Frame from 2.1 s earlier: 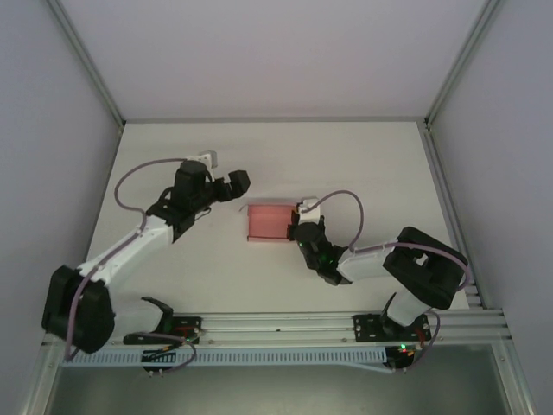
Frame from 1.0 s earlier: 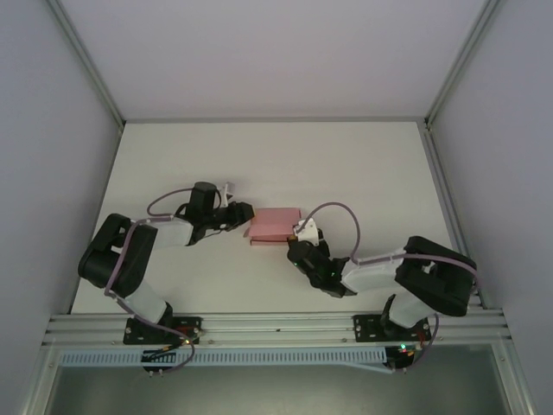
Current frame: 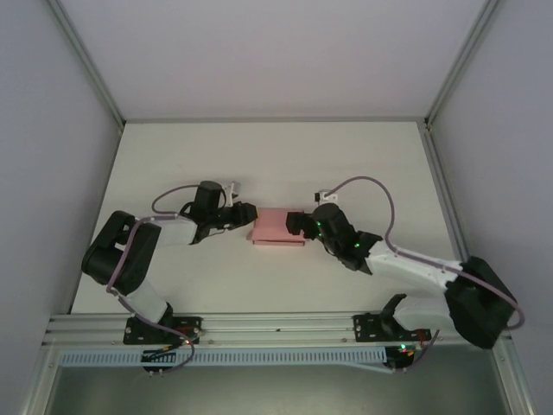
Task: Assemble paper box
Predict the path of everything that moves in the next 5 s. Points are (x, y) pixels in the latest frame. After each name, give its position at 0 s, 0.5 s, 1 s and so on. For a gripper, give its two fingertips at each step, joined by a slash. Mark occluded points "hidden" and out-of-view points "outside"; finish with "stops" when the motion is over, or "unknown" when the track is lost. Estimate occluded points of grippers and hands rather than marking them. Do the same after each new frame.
pink paper box: (279, 227) (278, 229) (276, 233) (281, 237) (278, 236) (282, 233) (296, 221) (299, 221) (299, 223) (288, 230) (282, 234)
robot's left gripper: (256, 214)/(260, 212) (254, 214)/(260, 212) (240, 227)/(252, 225) (259, 224)/(261, 224) (256, 227)/(257, 227) (247, 222)/(261, 220) (268, 213)/(286, 241) (275, 214)/(288, 245) (278, 222)/(283, 234) (273, 227)/(276, 240) (263, 229)/(266, 242)
robot's right gripper: (292, 212)/(318, 213) (294, 223)/(305, 225) (294, 224)/(305, 226) (294, 221)/(314, 226) (292, 221)/(311, 229) (289, 220)/(296, 225) (310, 207)/(315, 216) (306, 209)/(309, 220) (303, 209)/(308, 224) (333, 182)/(354, 189) (307, 222)/(320, 207)

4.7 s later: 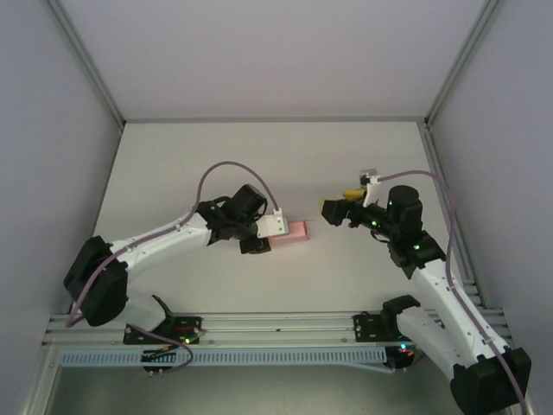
pink paper box: (284, 233) (280, 235) (277, 236) stops
robot's left gripper: (267, 230)/(270, 243) (265, 229)/(267, 242) (265, 229)/(267, 242) (264, 228)/(266, 241) (263, 224)/(268, 241) (253, 200)/(271, 226) (236, 222)/(249, 228) (248, 224)/(248, 224) (247, 220)/(247, 220) (248, 219)/(248, 219) (248, 227)/(248, 227)
robot's right gripper: (322, 199)/(343, 190) (302, 225)/(314, 210) (301, 219)/(302, 217) (298, 216)/(298, 216) (300, 217)/(300, 217) stops

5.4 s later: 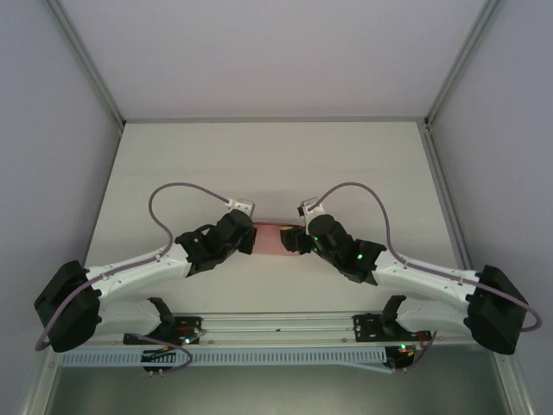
pink paper box: (277, 239) (278, 239) (276, 239) (273, 239) (272, 240) (271, 240) (270, 239) (270, 238) (272, 239) (276, 234) (283, 214)
robot's left gripper: (250, 226)/(250, 226) (251, 229)/(251, 229) (234, 230)/(262, 239) (229, 229)/(252, 228) (246, 233)/(248, 233) (245, 232)/(247, 232) (239, 225)/(253, 226) (212, 200)/(242, 198) (195, 209)/(225, 204) stops
robot's right gripper: (284, 227)/(303, 219) (293, 222)/(308, 221) (293, 226)/(302, 227) (292, 225)/(300, 226) (297, 228)/(298, 228) (297, 229)/(297, 229) (289, 229)/(299, 228) (274, 222)/(301, 208) (264, 242)/(267, 216) (275, 231)/(277, 220) (283, 212)/(284, 201)

